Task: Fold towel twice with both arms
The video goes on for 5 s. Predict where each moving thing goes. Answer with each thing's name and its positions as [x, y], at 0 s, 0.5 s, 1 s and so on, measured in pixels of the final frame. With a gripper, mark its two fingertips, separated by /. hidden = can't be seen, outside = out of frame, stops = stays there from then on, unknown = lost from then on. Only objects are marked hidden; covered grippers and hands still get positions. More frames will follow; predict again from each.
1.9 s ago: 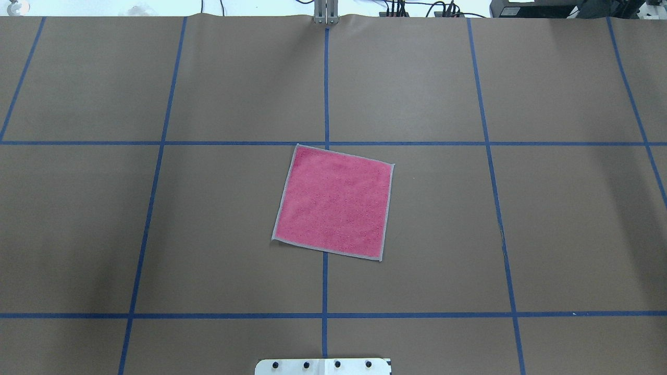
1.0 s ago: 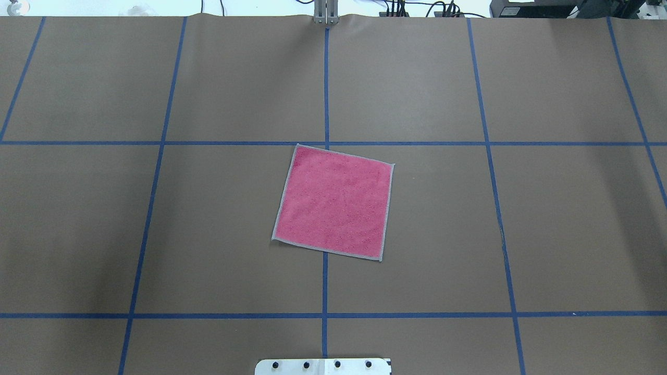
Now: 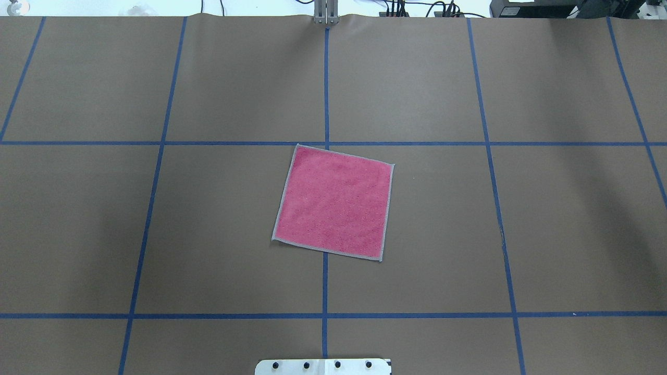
robot's left gripper: outside [8, 105]/[47, 92] [142, 148]/[176, 129] [213, 179]/[245, 155] [246, 214]/[278, 191] [264, 237]/[296, 216] [267, 239]/[298, 220] [271, 238]/[297, 221] [272, 238]/[296, 223] stops
robot's right gripper: outside [636, 87]/outside [587, 85]/[628, 100] [513, 101]/[549, 122] [477, 125]/[512, 146] [463, 136]/[497, 156] stops

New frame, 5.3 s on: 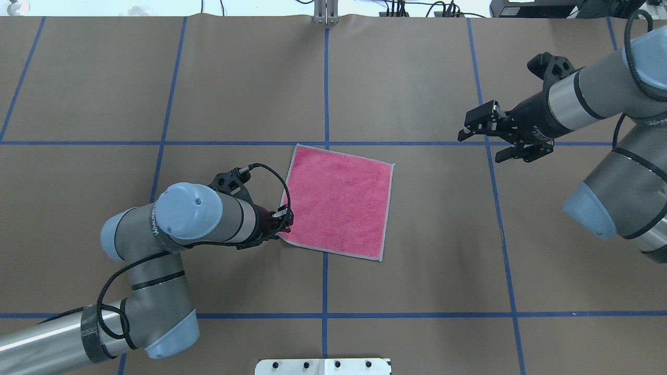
robot's left gripper: [277, 236]/[292, 227] [285, 232]/[286, 232] stops
robot's right gripper: [460, 138]/[494, 158] [453, 147]/[487, 166] [421, 185]/[456, 199] [376, 206]/[411, 224] [363, 224]/[397, 241] [362, 230]/[395, 246] [359, 232]/[391, 248] [362, 237]/[389, 249] [364, 239]/[388, 251] [366, 241]/[388, 252] [368, 244]/[384, 252]

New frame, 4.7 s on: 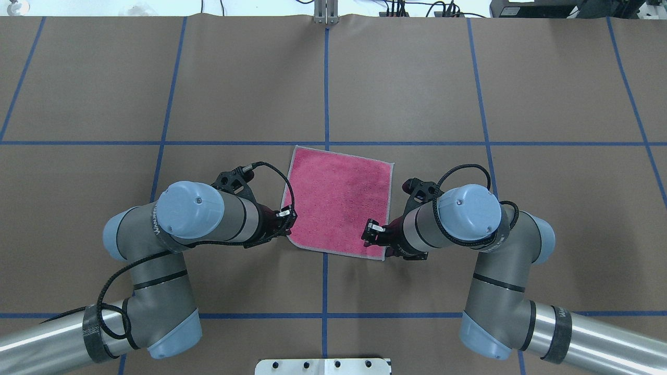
pink and grey towel: [337, 202] [337, 202] [340, 202] [342, 202] [343, 200] [343, 195] [343, 190] [343, 181] stops
robot's left gripper: [289, 231]/[290, 231] [289, 231]/[290, 231] [289, 231]/[290, 231] [294, 228]/[295, 228] [299, 227]/[300, 227] [307, 214]/[307, 214] [301, 193]/[301, 192] [298, 178]/[298, 177] [297, 170]/[298, 170] [293, 165]/[294, 165] [298, 163]/[299, 163]
robot's right gripper: [366, 242]/[388, 252] [371, 246]/[381, 250] [379, 249]/[380, 249] [379, 249]/[380, 249] [376, 242]/[377, 242] [379, 226]/[380, 226] [379, 214]/[380, 215] [381, 201]/[382, 201] [386, 187]/[387, 187] [385, 179]/[385, 180] [381, 177]/[382, 178]

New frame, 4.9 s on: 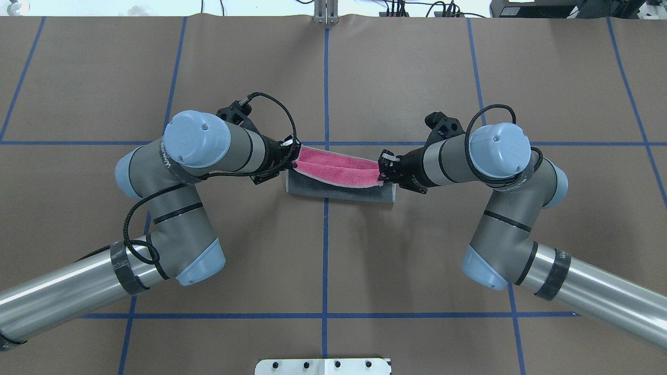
robot's left gripper: [297, 164]/[297, 164] [301, 160]/[301, 159] [298, 160]/[299, 159] [298, 159]/[298, 159] [297, 158]/[298, 157] [293, 162]/[306, 151] [281, 155]/[308, 130] [273, 144]/[300, 118] [261, 132]/[288, 104] stops
robot's right gripper: [381, 177]/[382, 178] [384, 178]/[384, 178] [385, 179]/[386, 179] [387, 179]/[387, 180] [388, 179]/[388, 179] [381, 168]/[399, 181] [378, 156]/[407, 178] [375, 161]/[404, 182] [365, 172]/[393, 197] [356, 180]/[384, 206] [355, 172]/[382, 197]

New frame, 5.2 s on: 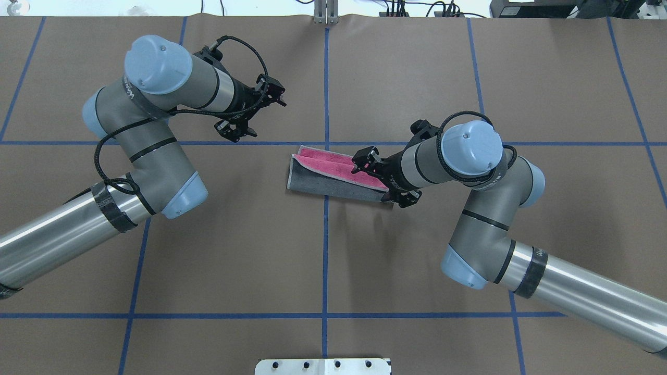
robot's left gripper: [257, 133]/[283, 105] [256, 132]/[283, 104] [255, 133]/[281, 105] [253, 135]/[279, 107] [253, 134]/[279, 106] [257, 138]/[283, 109] [273, 162]/[299, 134] [283, 190]/[309, 164] [286, 200]/[311, 176] [292, 196]/[309, 180] [293, 192]/[306, 180]
robot's right gripper: [357, 171]/[384, 196] [357, 170]/[384, 195] [354, 162]/[381, 187] [357, 144]/[382, 169] [362, 126]/[387, 152] [375, 105]/[401, 131] [381, 93]/[408, 119] [386, 86]/[413, 112] stops

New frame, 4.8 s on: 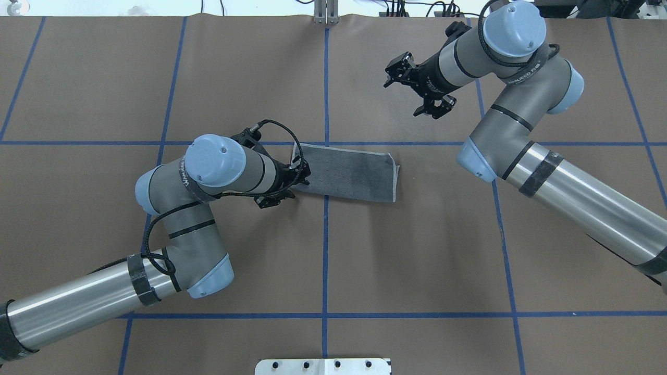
pink and grey towel: [343, 172] [343, 172] [342, 171] [339, 169] [334, 161] [335, 148] [337, 136] [337, 128] stops
robot's left gripper: [293, 195]/[309, 181] [292, 186]/[302, 175] [295, 175]/[295, 175] [291, 163]/[291, 162] [293, 135]/[293, 134] [308, 108]/[309, 107] [317, 90]/[317, 89] [325, 78]/[326, 77] [300, 61]/[321, 43] [268, 41]/[297, 13] [237, 60]/[266, 33]
robot's right gripper: [388, 86]/[415, 112] [389, 87]/[416, 113] [392, 90]/[419, 115] [395, 91]/[421, 117] [398, 93]/[424, 118] [397, 93]/[424, 119] [398, 94]/[425, 120] [401, 96]/[427, 122] [399, 97]/[425, 123] [375, 111]/[403, 137] [332, 129]/[362, 152]

